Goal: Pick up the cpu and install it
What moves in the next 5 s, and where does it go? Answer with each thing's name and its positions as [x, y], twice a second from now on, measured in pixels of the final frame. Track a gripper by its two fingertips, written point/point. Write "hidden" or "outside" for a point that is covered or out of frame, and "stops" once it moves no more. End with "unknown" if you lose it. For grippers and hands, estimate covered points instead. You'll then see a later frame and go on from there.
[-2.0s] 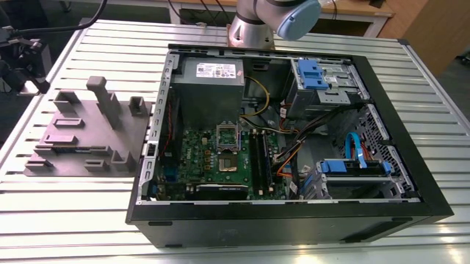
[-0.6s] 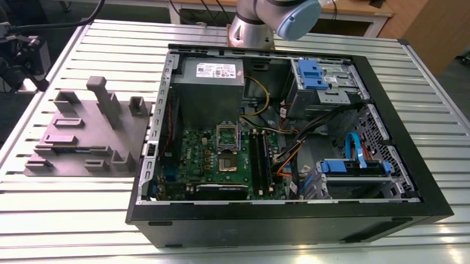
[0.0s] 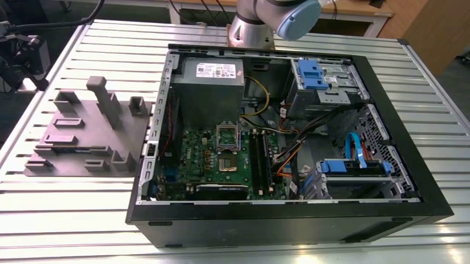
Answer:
silver square CPU: [26, 85] [26, 84] [25, 83] [23, 81] [23, 80] [22, 79] [21, 78] [21, 78] stops
gripper: [41, 90]/[19, 89] [41, 89]/[19, 89] [40, 88]/[17, 87] [38, 86]/[15, 85] [36, 83]/[14, 83] [36, 83]/[13, 82] [36, 83]/[13, 82] stops

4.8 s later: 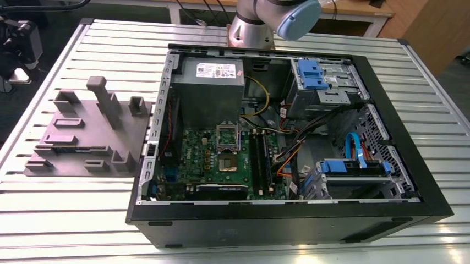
silver square CPU: [19, 76] [19, 75] [18, 74] [18, 74] [17, 73] [16, 73] [16, 72] [16, 72] [15, 70] [13, 68] [11, 65]
gripper: [34, 80]/[11, 80] [33, 80]/[10, 79] [33, 79]/[10, 79] [32, 78]/[9, 78] [32, 78]/[9, 77] [32, 77]/[8, 77] [31, 77]/[8, 76] [31, 77]/[8, 76] [30, 75]/[7, 75] [29, 73]/[5, 72] [27, 70]/[2, 69]

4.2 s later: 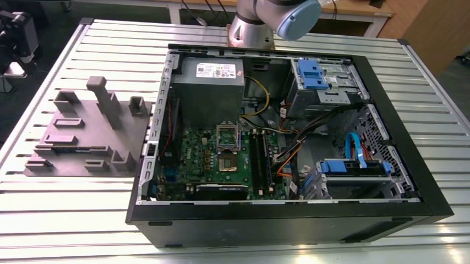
silver square CPU: [15, 70] [13, 67] [11, 64] [9, 61] [7, 58] [5, 56] [4, 54] [3, 51] [1, 49] stops
gripper: [30, 74]/[6, 74] [28, 72]/[4, 71] [26, 69]/[2, 68] [24, 66]/outside [22, 63]/outside [20, 60]/outside [19, 58]/outside [17, 55]/outside [16, 53]/outside stops

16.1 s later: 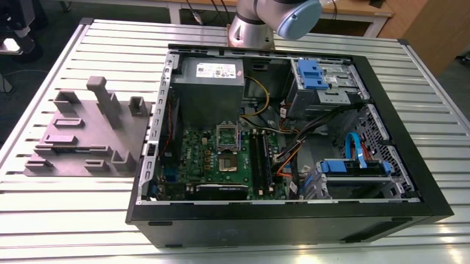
silver square CPU: [10, 45] [10, 45] [11, 45] [11, 45] [13, 45] [13, 46] [14, 46] [15, 46] [18, 46] [20, 47] [23, 47]
gripper: [25, 51]/outside [26, 51]/outside [26, 51]/[0, 50] [27, 51]/[1, 50] [28, 51]/[2, 50] [28, 51]/[3, 50] [30, 51]/[4, 50] [30, 51]/[4, 50] [35, 51]/[9, 50] stops

